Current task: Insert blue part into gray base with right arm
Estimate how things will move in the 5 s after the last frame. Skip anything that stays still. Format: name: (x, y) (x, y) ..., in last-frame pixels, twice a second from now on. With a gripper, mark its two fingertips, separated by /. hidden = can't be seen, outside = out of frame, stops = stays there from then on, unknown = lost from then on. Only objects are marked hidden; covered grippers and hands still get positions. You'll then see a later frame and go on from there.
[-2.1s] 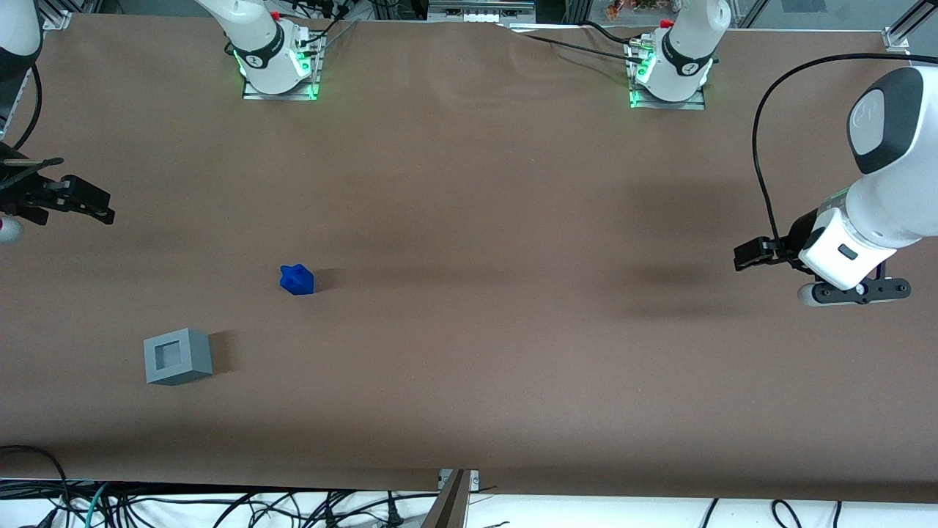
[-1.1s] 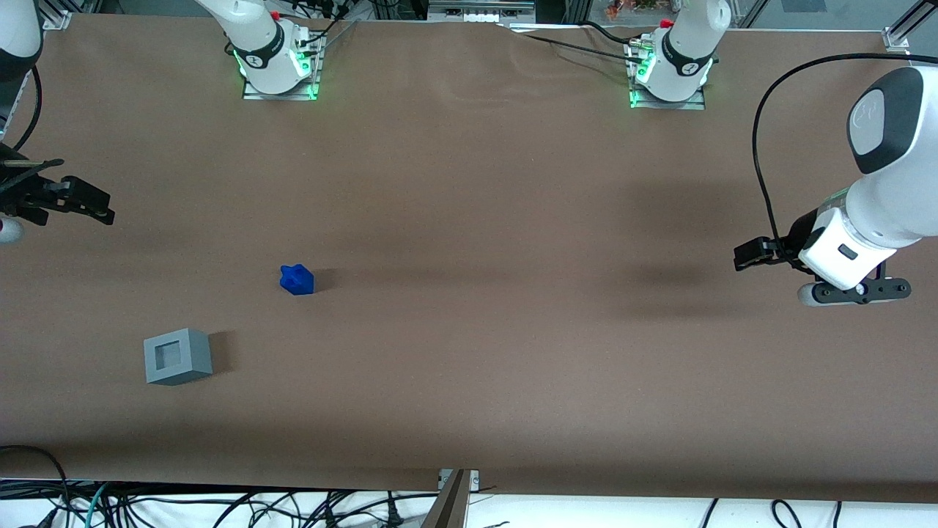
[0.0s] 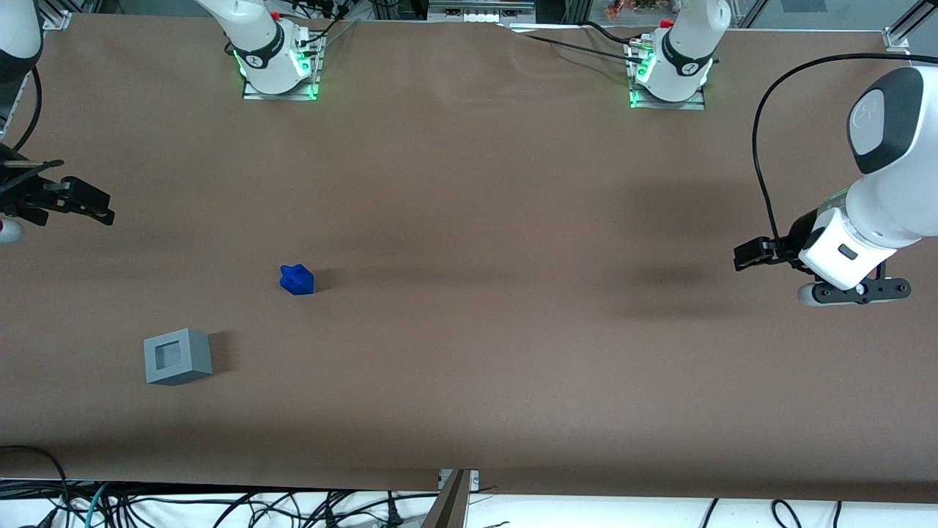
gripper: (48, 221)/(109, 220) (48, 221)/(108, 221) (48, 222)/(108, 221) (76, 236)/(133, 233) (146, 268)/(199, 264) (218, 286)/(265, 285) (251, 279)/(294, 280) (266, 269)/(307, 271) (268, 276)/(309, 278) (272, 278)/(311, 280) (277, 280)/(306, 281)

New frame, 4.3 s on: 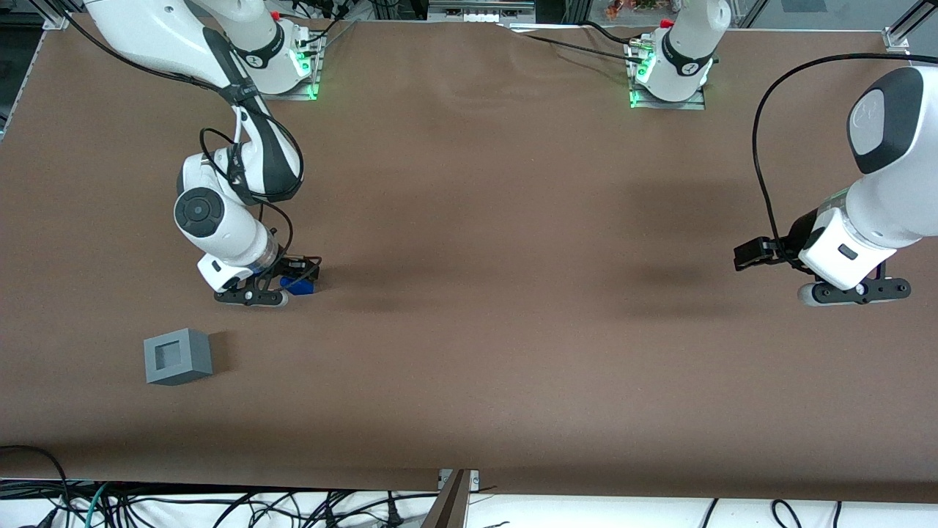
blue part: (298, 279) (291, 283) (285, 287) (264, 293) (197, 306) (160, 317) (155, 327) (154, 338) (153, 343) stops
gripper: (271, 278)/(310, 280) (271, 278)/(310, 281) (282, 281)/(302, 282) (249, 293)/(271, 293) (166, 308)/(191, 306) (138, 320)/(162, 315) (136, 330)/(160, 324) (132, 342)/(156, 335) (133, 348)/(156, 341) stops

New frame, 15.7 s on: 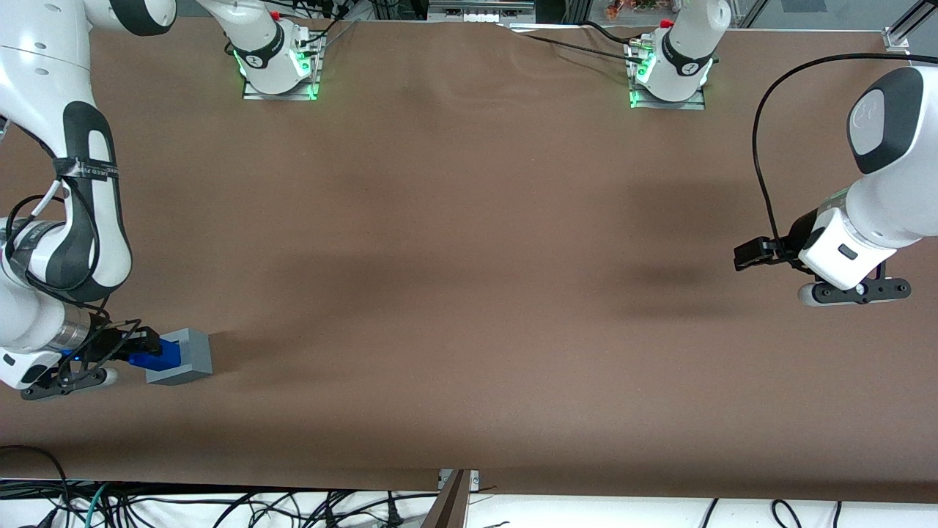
gripper: (136, 358)/(160, 352) (136, 358)/(160, 352) (136, 357)/(160, 351) (136, 355)/(160, 349) (137, 354)/(160, 348) (145, 345)/(167, 338) (133, 347)/(173, 335) (125, 355)/(169, 341) (121, 339)/(171, 329) (91, 297)/(151, 283) (55, 249)/(122, 235)

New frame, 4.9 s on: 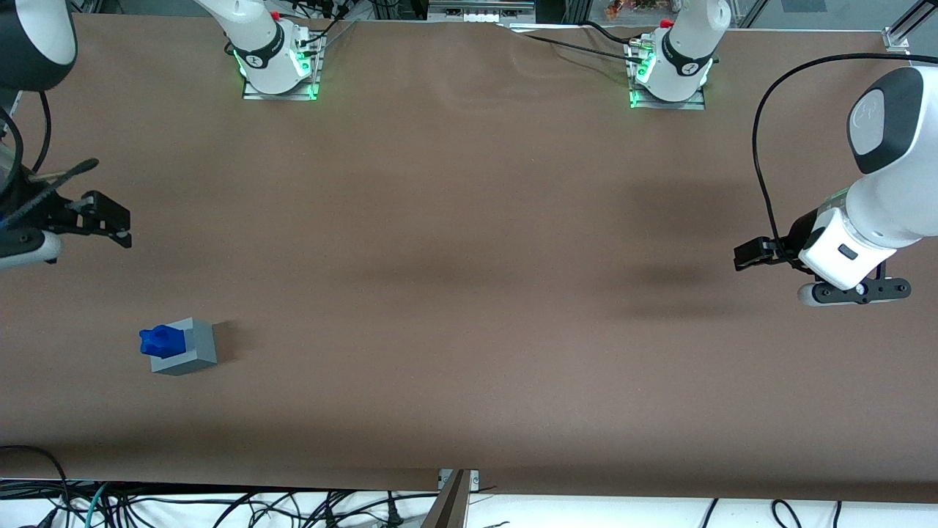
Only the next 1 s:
gripper: (57, 256)/(125, 242) (61, 225)/(125, 217) (66, 226)/(129, 218)

